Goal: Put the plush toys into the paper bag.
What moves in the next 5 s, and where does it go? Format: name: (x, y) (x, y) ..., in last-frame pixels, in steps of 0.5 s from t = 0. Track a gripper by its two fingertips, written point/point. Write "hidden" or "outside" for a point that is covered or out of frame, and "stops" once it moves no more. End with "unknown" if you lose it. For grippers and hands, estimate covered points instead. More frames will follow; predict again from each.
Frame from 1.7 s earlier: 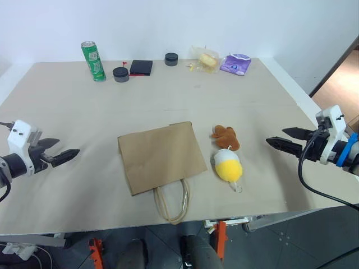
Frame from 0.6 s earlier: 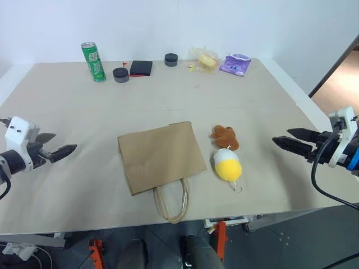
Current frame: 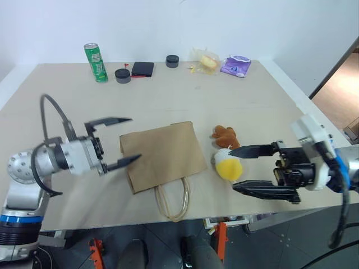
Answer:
brown paper bag: (163, 159) (163, 159) (163, 159) (165, 157) (168, 154) (170, 153) stops
left gripper: (132, 119)/(142, 155) (149, 144)/(153, 176) (165, 169)/(163, 197) (165, 167)/(163, 195) (163, 163)/(161, 191) (169, 163)/(165, 191) (181, 165)/(174, 193) (180, 164)/(173, 191) (180, 164)/(171, 190) (178, 169)/(170, 195) (179, 166)/(171, 192)
right gripper: (228, 154)/(232, 187) (224, 152)/(224, 184) (221, 151)/(216, 182) (221, 150)/(215, 181) (221, 149)/(214, 180) (219, 148)/(213, 179) (218, 147)/(210, 178) stops

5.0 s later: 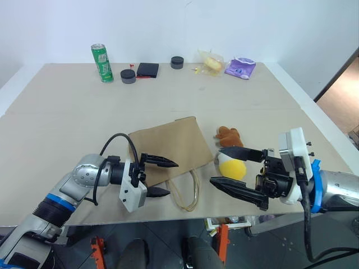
brown paper bag: (171, 152) (170, 152) (170, 150) (166, 143) (162, 136) (162, 135) (162, 133) (162, 133) (162, 133) (160, 133) (158, 132)
yellow and white plush toy: (229, 165) (229, 165) (229, 165) (229, 165) (227, 163) (219, 157) (216, 154) (222, 158) (225, 160) (225, 158) (189, 128)
left gripper: (179, 166)/(171, 192) (187, 168)/(178, 194) (189, 173)/(183, 189) (185, 166)/(183, 169) (179, 138)/(177, 141) (169, 108)/(170, 111) (162, 89)/(165, 92) (170, 105)/(172, 108) (173, 112)/(175, 115) (171, 106)/(173, 109) (171, 105)/(172, 108)
right gripper: (218, 150)/(210, 180) (219, 149)/(209, 178) (219, 148)/(209, 177) (214, 155)/(206, 174) (201, 162)/(196, 166) (181, 155)/(178, 158) (174, 148)/(169, 151) (194, 137)/(181, 146) (214, 137)/(198, 148) (233, 154)/(224, 160) (195, 124)/(188, 129)

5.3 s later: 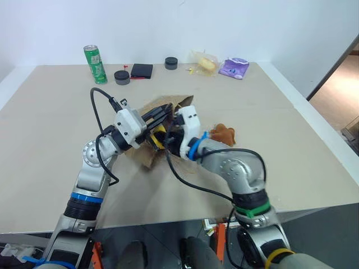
brown paper bag: (156, 131) (158, 133) (158, 133) (158, 133) (158, 133) (146, 124) (151, 132) (151, 131) (151, 130) (151, 130) (143, 128)
brown plush toy: (223, 136) (223, 136) (222, 137) (220, 136) (192, 117) (160, 131) (175, 145) (180, 147) (185, 148) (188, 150) (163, 123)
right gripper: (160, 131)/(154, 135) (191, 126)/(173, 135) (229, 133)/(222, 138) (227, 134)/(223, 137) (203, 118)/(200, 120) (159, 123)/(156, 126) (189, 129)/(174, 141) (191, 134)/(179, 143) (193, 139)/(184, 146) (194, 145)/(191, 147) (167, 119)/(164, 121)

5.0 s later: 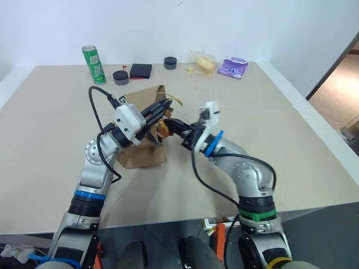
brown paper bag: (143, 128) (144, 130) (146, 132) (146, 133) (146, 133) (147, 133) (152, 131) (159, 128) (155, 129) (153, 128) (152, 128)
yellow and white plush toy: hidden hidden (154, 137) hidden hidden hidden hidden (165, 134) (161, 134) (159, 134) (158, 133)
brown plush toy: (163, 123) (168, 123) (176, 117) hidden hidden (161, 146) (163, 144) (164, 141) hidden hidden hidden
left gripper: (171, 99)/(172, 101) (169, 99)/(171, 101) (170, 99)/(171, 101) (170, 99)/(171, 101) (169, 99)/(171, 101) (169, 99)/(171, 101) (164, 96)/(166, 98) (155, 91)/(158, 93) (142, 99)/(150, 104) (132, 111)/(145, 118) (126, 122)/(144, 130)
right gripper: (167, 119)/(164, 121) (176, 118)/(173, 121) (174, 121)/(171, 125) (161, 136)/(157, 144) (175, 141)/(168, 155) (189, 146)/(179, 165) (193, 126)/(187, 137) (191, 95)/(188, 99) (186, 103)/(180, 111) (187, 109)/(177, 121) (192, 106)/(174, 128)

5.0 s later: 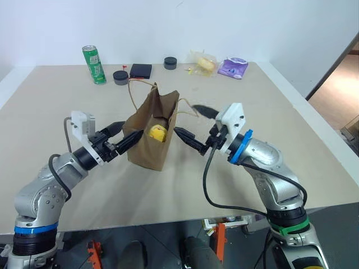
left gripper: (126, 122)/(144, 130) (127, 130)/(144, 141) (128, 139)/(145, 151) (126, 142)/(141, 157) (131, 140)/(149, 154) (127, 141)/(142, 157) (128, 144)/(143, 161) (128, 145)/(144, 162) (130, 148)/(144, 166) (133, 145)/(148, 162) (136, 138)/(153, 154)
right gripper: (192, 106)/(174, 128) (179, 121)/(169, 135) (166, 135)/(163, 143) (163, 140)/(162, 144) (163, 137)/(163, 142) (158, 138)/(157, 143) (154, 141)/(153, 145) (160, 158)/(158, 162) (152, 155)/(151, 159) (147, 149)/(146, 152) (147, 133)/(146, 136)

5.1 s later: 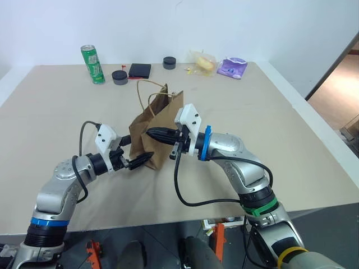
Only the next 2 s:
brown paper bag: (156, 128) (158, 129) (159, 128) (163, 133) (174, 158)
left gripper: (137, 136)/(154, 152) (141, 133)/(160, 147) (142, 134)/(154, 141) (144, 139)/(148, 140) (146, 157)/(150, 161)
right gripper: (148, 130)/(146, 133) (145, 134)/(144, 137) (175, 122)/(172, 129) (211, 110)/(208, 123) (242, 115)/(245, 138)

